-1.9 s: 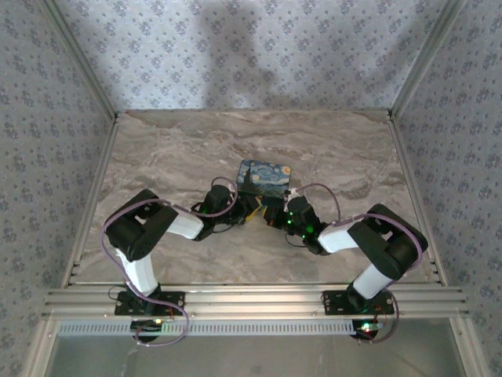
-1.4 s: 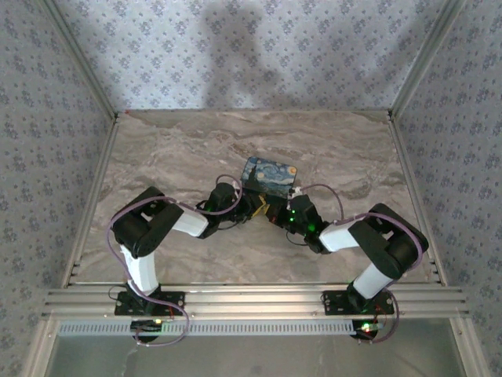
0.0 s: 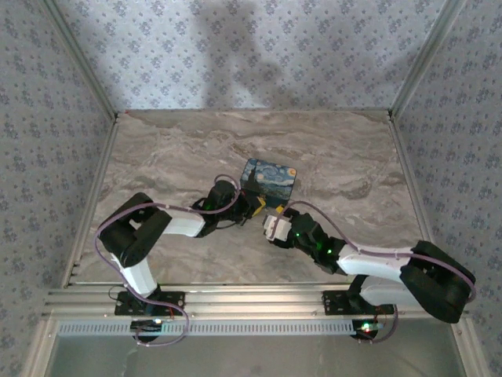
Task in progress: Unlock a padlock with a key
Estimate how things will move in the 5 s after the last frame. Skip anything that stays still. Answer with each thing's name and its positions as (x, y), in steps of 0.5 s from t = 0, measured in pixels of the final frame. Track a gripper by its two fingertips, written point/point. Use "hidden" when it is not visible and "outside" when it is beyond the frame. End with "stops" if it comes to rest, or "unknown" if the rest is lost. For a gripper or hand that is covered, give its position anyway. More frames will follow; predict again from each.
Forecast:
robot's left gripper: (263, 202)/(263, 201) (263, 200)/(263, 200) (263, 200)/(263, 200) (263, 200)/(263, 200) (263, 199)/(263, 199) (262, 196)/(262, 196) (257, 201)/(261, 195) (221, 189)/(234, 179) (226, 174)/(241, 168) (234, 178)/(249, 174) (232, 190)/(246, 186)
robot's right gripper: (269, 228)/(277, 210) (269, 224)/(274, 209) (267, 217)/(270, 208) (266, 212)/(268, 207) (267, 207)/(268, 206) (266, 204)/(267, 204) (270, 208)/(270, 208) (270, 213)/(270, 212) (269, 215)/(273, 214) (268, 207)/(276, 205) (271, 193)/(279, 191)

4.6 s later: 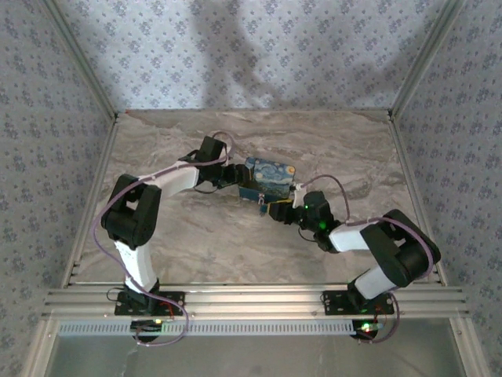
Starry Night tin box: (267, 181) (259, 184) (258, 185) (258, 185) (258, 185) (259, 185) (260, 185) (260, 186) (260, 186) (260, 184) (256, 184)
robot's left gripper: (234, 180)/(248, 176) (232, 191)/(246, 188) (228, 181)/(242, 178) (245, 179)/(256, 177) stops
robot's right gripper: (268, 204)/(277, 203) (271, 193)/(280, 192) (274, 199)/(287, 196) (262, 200)/(274, 198) (258, 202)/(269, 200) (258, 203)/(266, 200) (262, 203)/(267, 201) (264, 204)/(267, 203) (266, 205)/(267, 204) (270, 201)/(271, 201) (280, 193)/(280, 193)

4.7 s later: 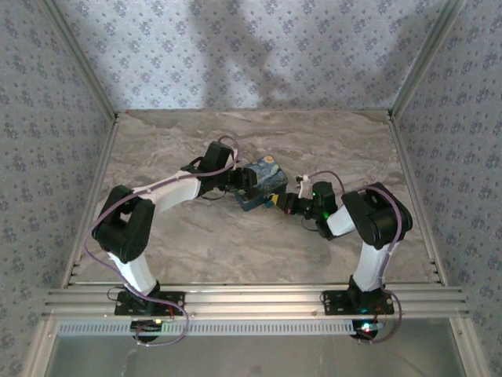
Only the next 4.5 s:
Starry Night tin box: (260, 183) (253, 184) (247, 186) (241, 187) stops
small blue padlock with key: (269, 203) (273, 215) (278, 228) (282, 240) stops
robot's left gripper: (246, 181)/(256, 179) (237, 180)/(247, 177) (221, 175)/(234, 170) (203, 166)/(220, 163) (186, 175)/(206, 171) (179, 178)/(199, 173) (142, 183)/(169, 173) (130, 194)/(158, 186) (141, 186)/(168, 184) (143, 179)/(169, 177)
robot's right gripper: (273, 197)/(274, 197) (282, 192)/(283, 192) (283, 205)/(283, 205) (284, 232)/(284, 232) (287, 240)/(289, 240) (289, 228)/(295, 227) (324, 187)/(340, 189) (343, 194)/(370, 198) (336, 184)/(362, 186) (334, 178)/(360, 178)

